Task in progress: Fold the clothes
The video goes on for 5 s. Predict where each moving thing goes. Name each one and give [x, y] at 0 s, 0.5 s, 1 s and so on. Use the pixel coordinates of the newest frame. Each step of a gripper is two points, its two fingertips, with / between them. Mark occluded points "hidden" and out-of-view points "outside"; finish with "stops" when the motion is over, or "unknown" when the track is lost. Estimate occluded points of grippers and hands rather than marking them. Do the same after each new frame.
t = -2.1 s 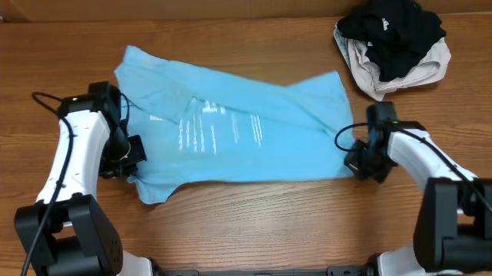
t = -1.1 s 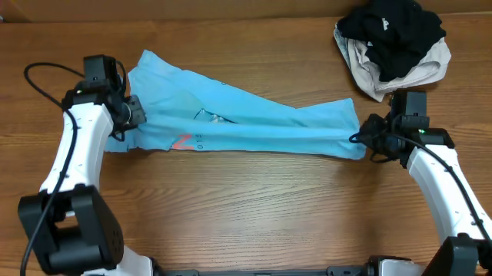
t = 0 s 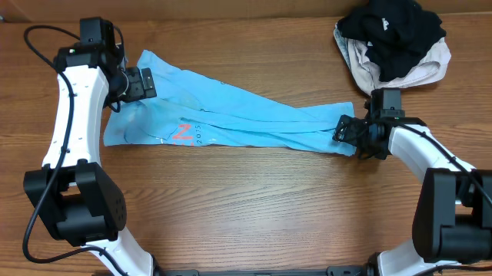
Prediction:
light blue printed t-shirt: [218, 120] [218, 120] [242, 122] [245, 122] [234, 122] [232, 122] [232, 122] [227, 122] [221, 122] [215, 123] [218, 119]
robot's left gripper: [113, 102]/[150, 92] [111, 102]/[149, 94] [99, 108]/[137, 98] [97, 110]/[136, 99] [99, 107]/[137, 96] [114, 100]/[149, 91] [149, 95]/[181, 97] [160, 106]/[189, 108] [176, 109]/[188, 111] [161, 109]/[162, 108] [163, 97]/[164, 96]
robot's right gripper: [336, 133]/[367, 145] [338, 138]/[343, 140] [383, 130]/[387, 132] [331, 118]/[336, 118] [263, 124]/[280, 121] [273, 99]/[302, 100] [300, 97]/[331, 101] [303, 102]/[335, 106] [304, 101]/[335, 105] [308, 97]/[312, 97] [273, 125]/[273, 125]

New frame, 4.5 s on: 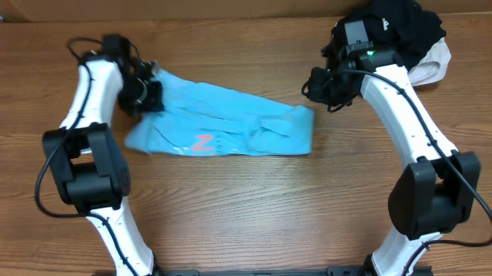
light blue printed t-shirt: [215, 123] [218, 119] [222, 117] [247, 122] [256, 123] [258, 123] [258, 123] [259, 125] [262, 127] [266, 130] [268, 132]
robot's left gripper: [161, 109]/[162, 108] [163, 97]/[164, 96] [198, 89]/[199, 89] [247, 91]/[248, 92] [271, 89]/[299, 103] [181, 45]/[217, 41] [141, 50]/[176, 40] stops
robot's right gripper: [308, 97]/[312, 97] [273, 125]/[273, 125] [272, 127]/[272, 127] [289, 113]/[289, 114] [359, 66]/[361, 69] [341, 74]/[353, 81] [241, 115]/[258, 109] [253, 121]/[254, 121] [278, 113]/[279, 113] [303, 159]/[317, 160] [273, 108]/[292, 106]

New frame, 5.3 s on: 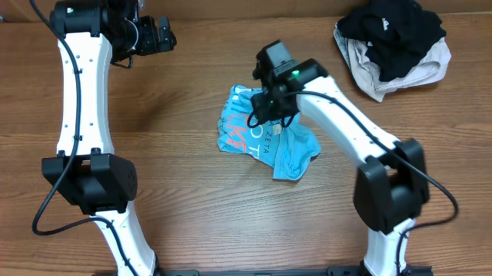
light blue printed t-shirt: [268, 132] [268, 132] [268, 132] [268, 132] [271, 129] [273, 128] [272, 128] [259, 125] [248, 104] [312, 36] [381, 8]
robot's right gripper: [256, 117]/[274, 112] [254, 117]/[268, 111] [262, 114]/[264, 113] [279, 104]/[279, 104] [333, 98]/[334, 98] [310, 116]/[342, 127] [287, 133]/[318, 143] [272, 125]/[280, 128] [259, 105]/[260, 105] [319, 7]/[320, 8] outside

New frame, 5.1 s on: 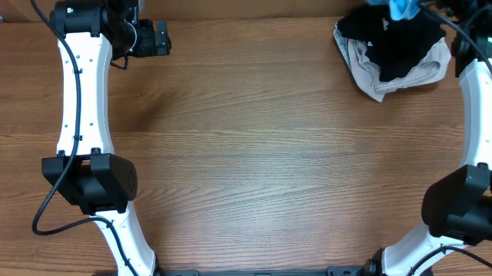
light blue printed t-shirt: [395, 2] [388, 18] [404, 31] stops
robot's right gripper: outside [416, 6]/[417, 11] [432, 32]/[450, 57] outside [398, 21]/[427, 33] outside/[454, 6] outside outside outside [403, 114]/[452, 120] [377, 145]/[417, 148]

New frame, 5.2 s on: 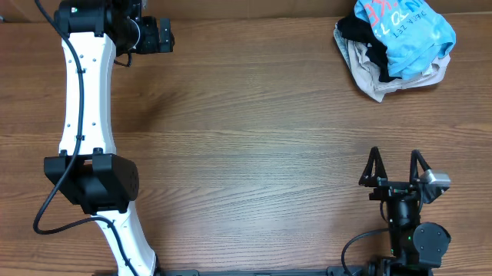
robot's left gripper: [134, 46]/[172, 41] [134, 46]/[172, 41] [134, 46]/[172, 41] [134, 46]/[172, 41] [134, 46]/[172, 41] [134, 46]/[172, 41] [135, 46]/[172, 41] [169, 45]/[209, 47] [180, 128]/[217, 133] [133, 159]/[176, 160] [114, 145]/[158, 142]
robot's right gripper: [374, 148]/[414, 151] [369, 152]/[407, 155] [362, 155]/[403, 154] stops

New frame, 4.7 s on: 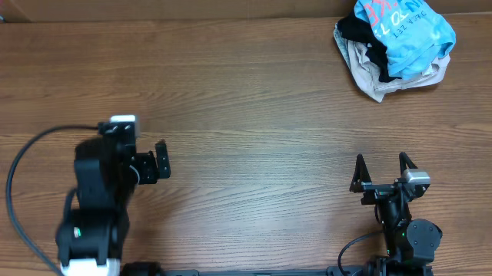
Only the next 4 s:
robot's left gripper: [117, 144]/[161, 142] [108, 149]/[153, 145] [106, 159]/[151, 154] [117, 165]/[159, 161] stops

